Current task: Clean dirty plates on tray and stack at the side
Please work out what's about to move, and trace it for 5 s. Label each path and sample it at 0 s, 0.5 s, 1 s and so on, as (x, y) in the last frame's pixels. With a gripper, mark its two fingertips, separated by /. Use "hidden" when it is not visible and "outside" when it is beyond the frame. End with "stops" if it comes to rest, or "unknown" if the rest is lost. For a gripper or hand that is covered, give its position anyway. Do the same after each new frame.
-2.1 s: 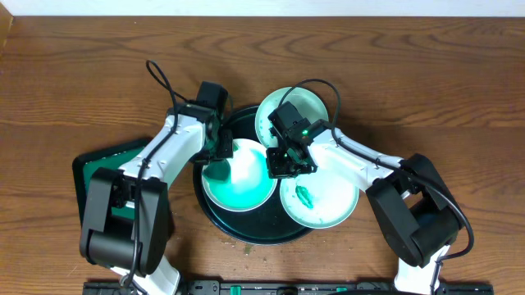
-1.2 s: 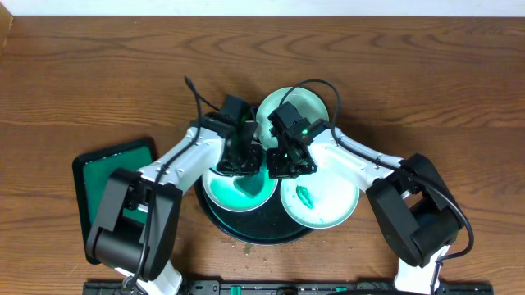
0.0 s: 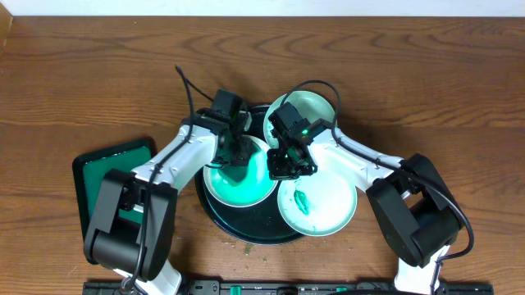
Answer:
white plate: (240, 171) (240, 174) (240, 175) (240, 176) (240, 177) (240, 177) (241, 178) (241, 178) (241, 181) (247, 176) (256, 160)
green sponge: (236, 169) (233, 151) (177, 160) (121, 177) (127, 187) (148, 183) (162, 180) (168, 183) stops
green rectangular water tub: (122, 199) (122, 199) (122, 199) (122, 199) (122, 199) (129, 196) (139, 193) (149, 192) (155, 190) stops
robot's left gripper: (240, 157)/(241, 158) (235, 147)/(236, 147) (158, 148)/(159, 147) (103, 166)/(104, 165) (116, 181)/(117, 180) (142, 170)/(143, 169) (172, 159)/(173, 158) (159, 172)/(167, 167) (147, 176)/(168, 162) (139, 182)/(167, 163) (139, 182)/(167, 163)
robot's right gripper: (276, 176)/(276, 176) (276, 176)/(276, 176) (276, 176)/(276, 176) (276, 176)/(276, 176) (277, 177)/(277, 177) (276, 177)/(276, 177) (276, 177)/(276, 177) (277, 177)/(277, 177) (274, 174)/(274, 174) (276, 165)/(276, 165) (287, 138)/(287, 138)

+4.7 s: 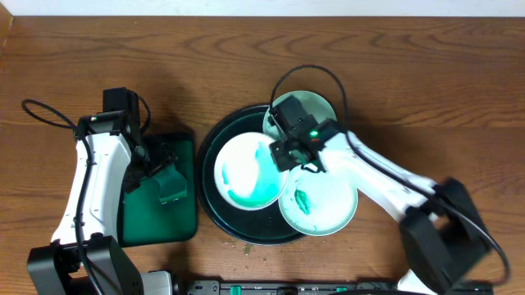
white plate: (251, 171) (260, 153) (270, 133) (277, 132) (286, 132) (285, 131) (278, 136) (274, 140) (310, 111) (401, 96) (428, 119)
robot's right gripper: (284, 152)/(284, 152) (292, 133)/(292, 133) (289, 110)/(289, 110) (290, 111)/(290, 111) (290, 113)/(290, 113) (292, 112)/(292, 112) (288, 115)/(288, 115) (276, 133)/(276, 133) (320, 110)/(320, 110) (443, 110)/(443, 110) (456, 149)/(456, 149)

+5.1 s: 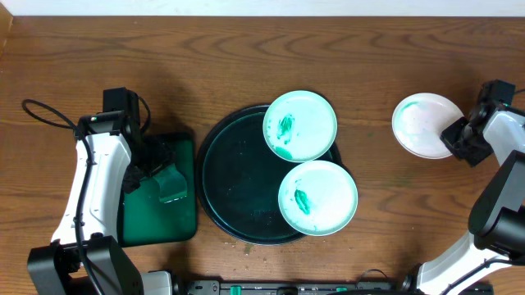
mint green plate: (299, 125) (299, 125) (299, 125) (299, 125) (297, 126) (287, 131) (276, 138) (263, 155) (263, 154) (264, 155) (266, 158)
robot's left gripper: (139, 182)/(167, 163) (139, 182)/(167, 163) (139, 183)/(167, 164) (139, 183)/(167, 164) (139, 183)/(167, 164) (139, 183)/(167, 164) (140, 183)/(166, 164) (143, 178)/(162, 165) (162, 179)/(170, 174) (167, 177)/(172, 174) (165, 168)/(167, 167)
robot's right gripper: (454, 151)/(455, 152) (460, 111)/(487, 135) (365, 112)/(396, 115) (323, 123)/(346, 120) (314, 121)/(330, 118) (319, 119)/(319, 119) (307, 126)/(307, 126) (292, 141)/(292, 141) (294, 139)/(294, 139) (295, 140)/(295, 140) (296, 143)/(296, 143)

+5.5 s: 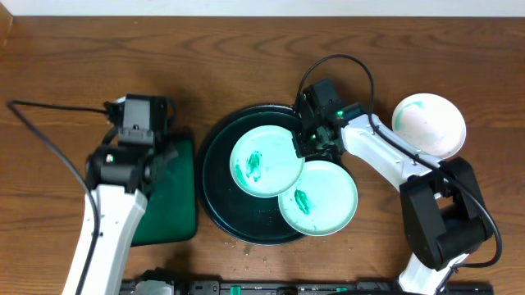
mint green plate: (267, 161) (267, 161) (266, 161) (259, 158) (252, 155) stops
green sponge: (162, 162) hidden hidden hidden hidden hidden (169, 187) (179, 185) (194, 176) (211, 172) (229, 169)
robot's left gripper: (140, 144)/(142, 144) (125, 142)/(127, 141) (124, 142)/(126, 141) (127, 142)/(129, 141) (133, 142)/(135, 141) (144, 160)/(146, 159) (163, 179)/(165, 178) (171, 180)/(172, 179) (212, 155)/(213, 155) (249, 157)/(250, 156) (219, 166)/(220, 165)
robot's right gripper: (298, 146)/(298, 146) (298, 146)/(298, 146) (296, 145)/(296, 145) (287, 124)/(287, 124) (280, 139)/(280, 139) (280, 143)/(280, 143) stops

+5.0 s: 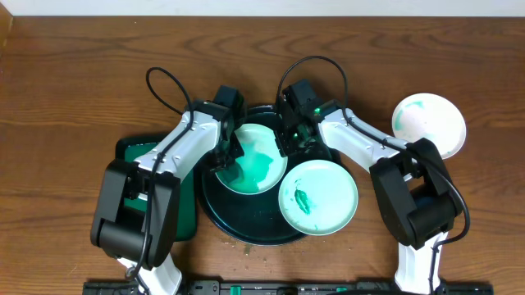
mint green plate: (250, 159) (250, 159) (251, 159) (251, 159) (251, 160) (252, 159) (262, 159) (268, 138) (272, 135) (281, 134) (286, 135)
green sponge: (229, 169) (255, 166) (251, 168) (246, 170) (261, 174) (223, 163) (177, 176) (165, 183) stops
robot's left gripper: (219, 166)/(220, 165) (256, 159)/(257, 158) (248, 155)/(249, 154) (226, 162)/(227, 161) (261, 166)/(262, 166) (216, 154)/(217, 153) (170, 167)/(172, 166) (156, 174)/(158, 173) stops
robot's right gripper: (281, 147)/(281, 147) (281, 148)/(281, 148) (282, 149)/(282, 149) (282, 149)/(282, 149) (283, 150)/(283, 150) (283, 150)/(283, 150) (294, 141)/(294, 141) (294, 119)/(294, 119) (278, 116)/(278, 116) (276, 118)/(276, 118) (288, 118)/(288, 118)

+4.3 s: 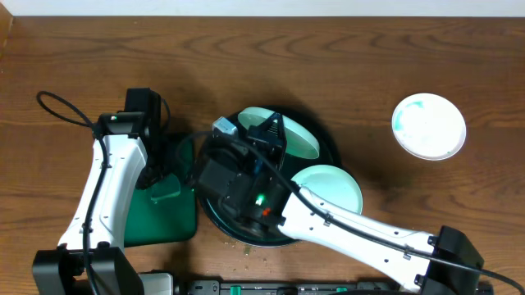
mint green plate: (279, 134) (284, 135) (290, 136) (288, 138) (282, 139) (301, 129) (368, 108) (422, 111) (427, 134) (428, 125) (429, 125)
robot's right gripper: (278, 116)/(278, 116) (277, 117)/(277, 117) (291, 119)/(291, 119) (291, 123)/(291, 123) (297, 119)/(297, 119) (300, 119)/(300, 119) (386, 98)/(386, 98) (461, 126)/(461, 126) (455, 147)/(467, 159) (439, 132)/(459, 150) (371, 153)/(391, 160)

